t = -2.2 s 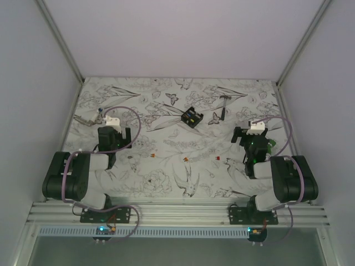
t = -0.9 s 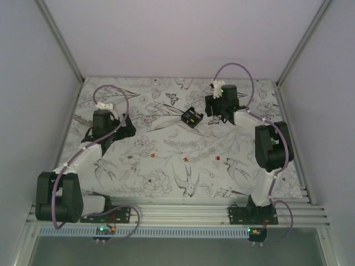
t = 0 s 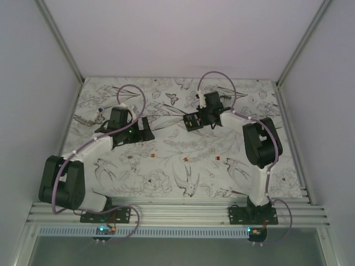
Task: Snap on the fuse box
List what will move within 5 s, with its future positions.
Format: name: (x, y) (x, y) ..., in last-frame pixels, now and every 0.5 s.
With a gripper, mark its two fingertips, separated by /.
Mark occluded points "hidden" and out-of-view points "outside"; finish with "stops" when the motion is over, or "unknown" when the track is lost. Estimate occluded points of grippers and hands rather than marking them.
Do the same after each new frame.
black fuse box: (192, 121) (187, 131) (181, 140) (175, 149) stops
orange blade fuse: (153, 155) (153, 155) (153, 155) (153, 155) (152, 157) (152, 159) (151, 164) hidden hidden hidden hidden
robot's left gripper: (138, 140)/(154, 137) (138, 150)/(154, 147) (139, 155)/(155, 152) (143, 154)/(155, 153) (151, 148)/(158, 148) (154, 154)/(161, 153) (151, 162)/(161, 161) (147, 164)/(159, 163) (152, 169)/(164, 168) (145, 165)/(156, 167) (147, 162)/(154, 165)
robot's right gripper: (201, 122)/(202, 122) (193, 141)/(193, 141) (184, 148)/(188, 146) (188, 149)/(202, 143) (197, 151)/(213, 145) stops

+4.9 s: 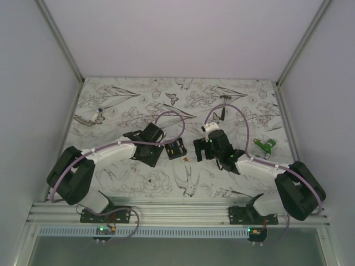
robot's left gripper: (147, 162)/(154, 165) (148, 163)/(154, 166) (150, 163)/(153, 165) (157, 160)/(160, 162) (169, 154)/(172, 156) (175, 149)/(177, 151) (175, 150)/(178, 153) (175, 153)/(178, 155) (177, 150)/(181, 155) (160, 142)/(172, 148) (154, 147)/(166, 145)
robot's right gripper: (196, 152)/(213, 146) (196, 152)/(213, 146) (196, 152)/(212, 146) (192, 154)/(208, 147) (179, 147)/(192, 141) (177, 147)/(184, 144) (175, 150)/(180, 148) (175, 153)/(176, 152) (177, 153)/(177, 153) (181, 148)/(181, 148) (175, 140)/(175, 140)

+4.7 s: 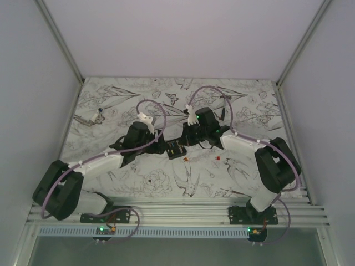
black fuse box: (175, 149) (175, 149) (175, 149) (175, 149) (175, 149) (176, 149) (177, 150) (178, 151) (179, 152) stops
robot's left gripper: (155, 144)/(167, 146) (154, 148)/(166, 146) (155, 149)/(167, 146) (155, 150)/(167, 146) (156, 150)/(168, 146) (164, 153)/(171, 151) (168, 158)/(172, 156) (170, 157)/(173, 156) (172, 160)/(175, 159) stops

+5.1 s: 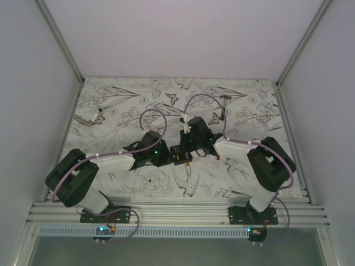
robot's left gripper: (171, 162)/(175, 160) (168, 162)/(174, 160) (170, 158)/(175, 156) (171, 155)/(175, 154) (171, 155)/(175, 154) (169, 151)/(172, 150) stops

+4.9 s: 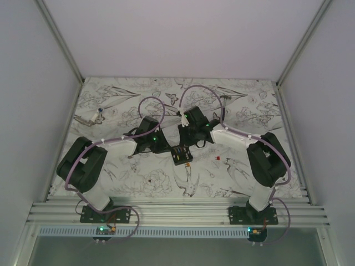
robot's left gripper: (170, 150)/(172, 149) (170, 150)/(172, 149) (170, 150)/(172, 149) (169, 151)/(170, 150) (165, 152)/(168, 150) (162, 152)/(168, 150) (163, 154)/(168, 152) (164, 154)/(167, 153) (165, 154)/(168, 153) (165, 155)/(167, 153) (163, 152)/(167, 150)
robot's right gripper: (180, 146)/(182, 145) (180, 148)/(181, 148) (181, 149)/(181, 149) (180, 149)/(180, 149) (175, 150)/(177, 149) (176, 148)/(178, 147) (177, 150)/(177, 150) (177, 150)/(177, 150) (179, 152)/(179, 152) (176, 149)/(176, 149) (173, 149)/(175, 147)

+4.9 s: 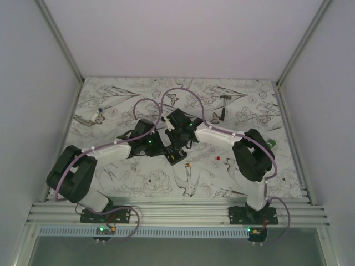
robot's left gripper: (163, 153)/(167, 151) (169, 156)/(179, 157) (185, 158)/(197, 167) (187, 160)/(195, 169) (186, 163)/(193, 170) stops
robot's right gripper: (173, 148)/(175, 147) (186, 148)/(195, 144) (200, 146)/(216, 143) (204, 146)/(220, 143) (204, 147)/(221, 144) (205, 147)/(221, 145) (205, 147)/(222, 145) (206, 147)/(223, 145) (208, 148)/(225, 146) (210, 149)/(228, 147) (212, 149)/(229, 148)

